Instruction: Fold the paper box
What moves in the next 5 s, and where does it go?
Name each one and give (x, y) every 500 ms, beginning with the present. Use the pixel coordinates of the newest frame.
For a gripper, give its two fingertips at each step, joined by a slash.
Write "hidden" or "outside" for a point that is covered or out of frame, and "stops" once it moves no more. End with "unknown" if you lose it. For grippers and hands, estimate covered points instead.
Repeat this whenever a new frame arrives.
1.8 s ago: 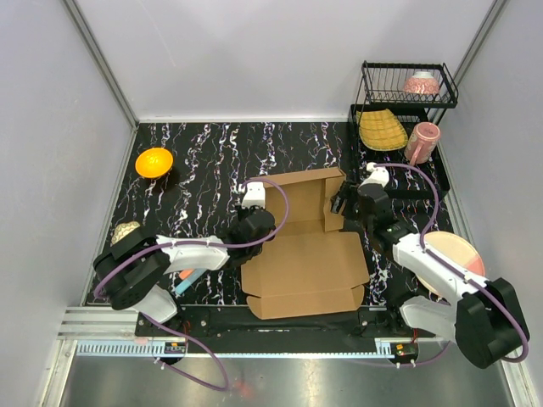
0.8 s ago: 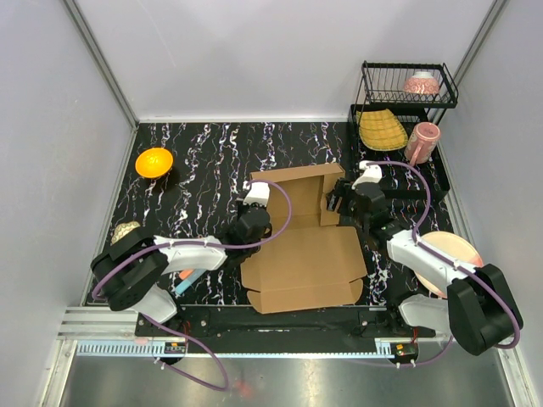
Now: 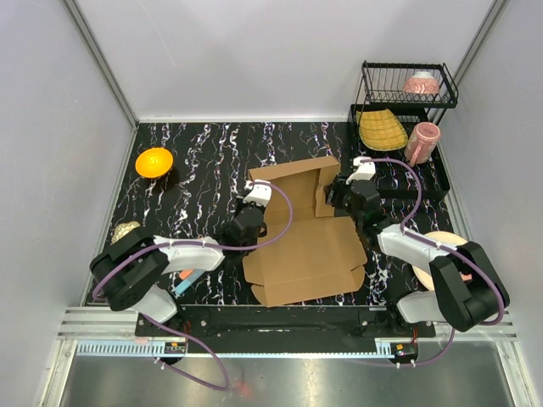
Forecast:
brown cardboard box: (302, 233) (293, 230) (295, 231) (295, 233) (293, 236) (291, 238) (284, 242) stops
robot's right gripper: (325, 187)/(338, 187) (323, 189)/(342, 190) (323, 189)/(338, 190) (325, 190)/(338, 190) (321, 193)/(335, 193) (316, 199)/(336, 198) (315, 206)/(339, 205) (317, 205)/(343, 202) (339, 204)/(365, 206) (344, 221)/(368, 227) (328, 220)/(352, 225)

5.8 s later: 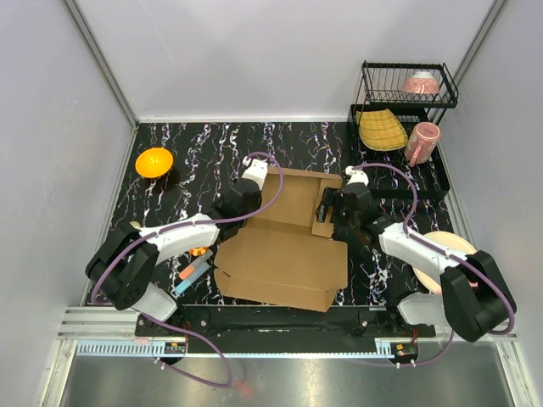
robot's right gripper: (317, 211)/(340, 213) (316, 211)/(337, 212) (319, 217)/(343, 218) (324, 206)/(351, 207) (347, 211)/(368, 215) (363, 216)/(377, 222) (341, 209)/(356, 216) (334, 211)/(350, 216) (332, 210)/(347, 213) (331, 210)/(347, 214) (327, 207)/(343, 211)

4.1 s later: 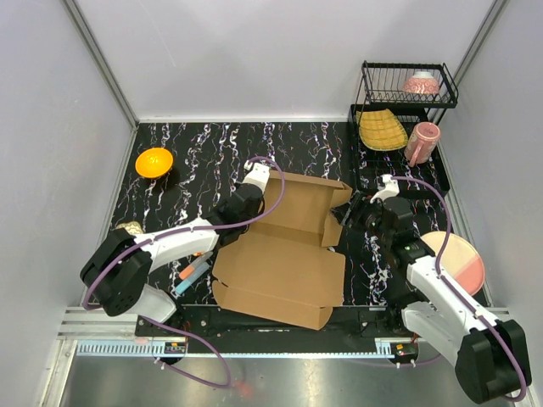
brown cardboard box: (285, 248) (286, 248) (288, 247) (291, 246) (292, 243) (290, 244) (285, 245) (281, 248) (277, 253) (270, 259) (260, 264)
robot's right gripper: (331, 209)/(346, 212) (331, 210)/(347, 214) (326, 206)/(342, 210) (333, 206)/(340, 207) (333, 204)/(337, 205) (327, 206)/(338, 208) (324, 213)/(332, 214) (319, 216)/(330, 217) (326, 223)/(326, 223) (310, 233)/(328, 233) (302, 245)/(321, 242)

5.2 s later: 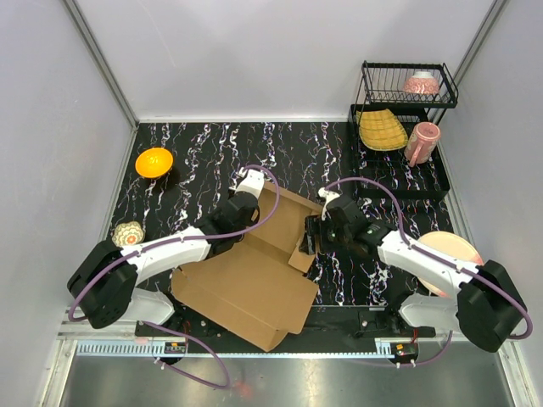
brown cardboard box: (255, 266) (268, 261) (281, 256) (284, 254) (284, 254) (285, 254) (286, 254) (288, 253) stops
robot's right gripper: (299, 249)/(319, 246) (302, 256)/(321, 252) (315, 237)/(337, 237) (318, 227)/(340, 229) (321, 230)/(329, 230) (325, 231)/(333, 231) (325, 210)/(339, 212) (331, 210)/(331, 210) (331, 202)/(342, 203) (336, 201)/(336, 201) (336, 204)/(341, 204)

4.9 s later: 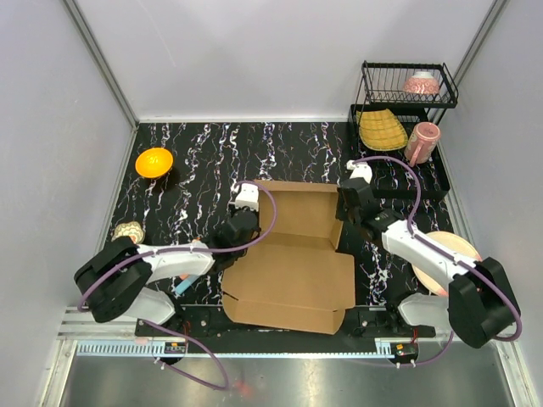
brown cardboard box: (291, 257) (288, 243) (288, 240) (288, 241) (288, 243) (288, 244) (288, 245) stops
robot's left gripper: (252, 205)/(252, 205) (242, 199)/(242, 199) (239, 199)/(239, 199) (239, 200)/(240, 200) (230, 195)/(249, 195) (219, 191)/(245, 191) (233, 187)/(256, 184) (241, 184)/(243, 183) (241, 186)/(245, 185) (244, 188)/(248, 188) (236, 191)/(253, 187)
robot's right gripper: (338, 205)/(341, 205) (318, 204)/(343, 204) (324, 180)/(349, 184) (320, 169)/(338, 174) (321, 174)/(332, 178) (322, 175)/(333, 179) (323, 178)/(334, 181) (323, 180)/(333, 183) (325, 186)/(335, 189) (326, 187)/(336, 190) (328, 187)/(346, 193)

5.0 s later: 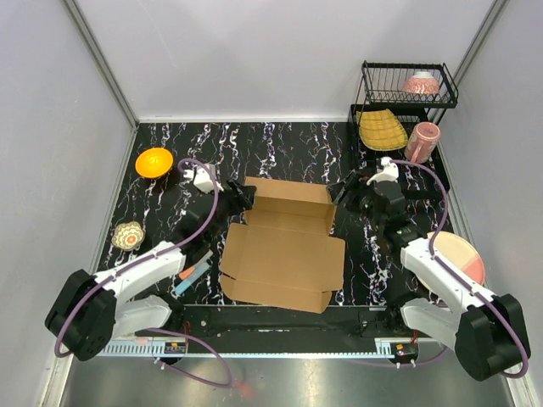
brown cardboard box: (283, 245) (283, 245) (283, 245) (283, 245) (283, 245) (286, 239) (295, 223) (303, 207) (311, 207) stops
robot's left gripper: (235, 190)/(253, 186) (198, 178)/(223, 169) (174, 208)/(198, 196) (174, 212)/(198, 200) (173, 213)/(196, 201) (170, 214)/(194, 201) (125, 187)/(149, 170) (145, 191)/(166, 176) (192, 199)/(210, 197) (273, 252)/(279, 266) (291, 226)/(303, 234)
robot's right gripper: (328, 186)/(348, 192) (297, 171)/(326, 162) (286, 211)/(300, 187) (281, 217)/(288, 194) (284, 197)/(286, 191) (287, 190)/(287, 190) (320, 131)/(320, 131) (341, 197)/(341, 197) (333, 236)/(333, 236) (329, 234)/(329, 234) (324, 235)/(324, 235)

